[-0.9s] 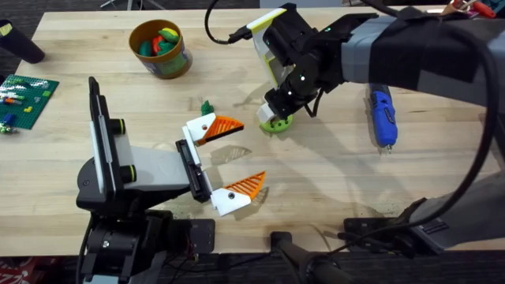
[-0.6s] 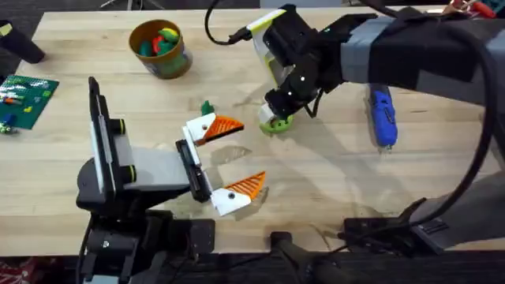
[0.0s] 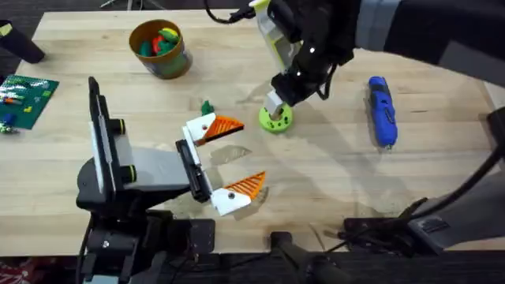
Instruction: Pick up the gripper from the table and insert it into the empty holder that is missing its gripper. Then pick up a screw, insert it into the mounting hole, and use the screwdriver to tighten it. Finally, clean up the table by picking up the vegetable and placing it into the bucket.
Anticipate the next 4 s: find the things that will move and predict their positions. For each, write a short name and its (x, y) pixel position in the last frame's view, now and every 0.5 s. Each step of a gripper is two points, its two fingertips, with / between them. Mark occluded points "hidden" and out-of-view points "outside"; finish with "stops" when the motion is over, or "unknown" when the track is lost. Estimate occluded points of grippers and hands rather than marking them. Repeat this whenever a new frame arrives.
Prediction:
right gripper: (273, 118)/(280, 114) (276, 120)/(283, 116) (279, 125)/(285, 120) (279, 124)/(284, 120) stops

